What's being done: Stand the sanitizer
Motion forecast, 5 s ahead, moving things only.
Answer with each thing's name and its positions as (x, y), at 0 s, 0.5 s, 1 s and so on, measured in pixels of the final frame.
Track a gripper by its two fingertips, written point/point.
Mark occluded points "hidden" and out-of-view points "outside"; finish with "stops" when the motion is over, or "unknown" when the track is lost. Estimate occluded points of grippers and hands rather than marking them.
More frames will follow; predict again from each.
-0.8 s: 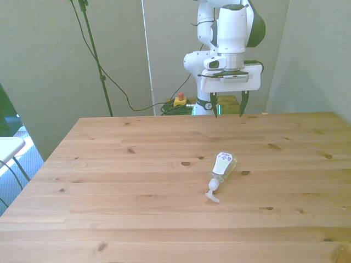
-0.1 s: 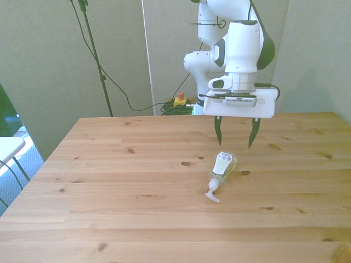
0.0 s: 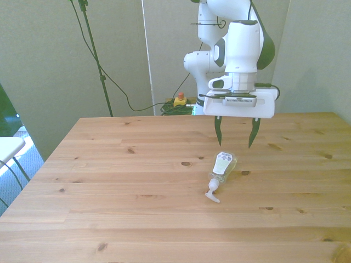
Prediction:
clear sanitizer pump bottle: (222, 172) (222, 172) (222, 172) (222, 172) (222, 172) (222, 172) (225, 173) (228, 174) (230, 178) stops
robot gripper: (220, 146)/(249, 148) (205, 168)/(235, 173) (196, 181)/(225, 190) (196, 188)/(225, 198) (201, 192)/(218, 197) (205, 193)/(214, 196) (208, 188)/(217, 191) (217, 165)/(227, 168) (222, 163)/(232, 167) (225, 162)/(235, 166) (223, 163)/(241, 170)

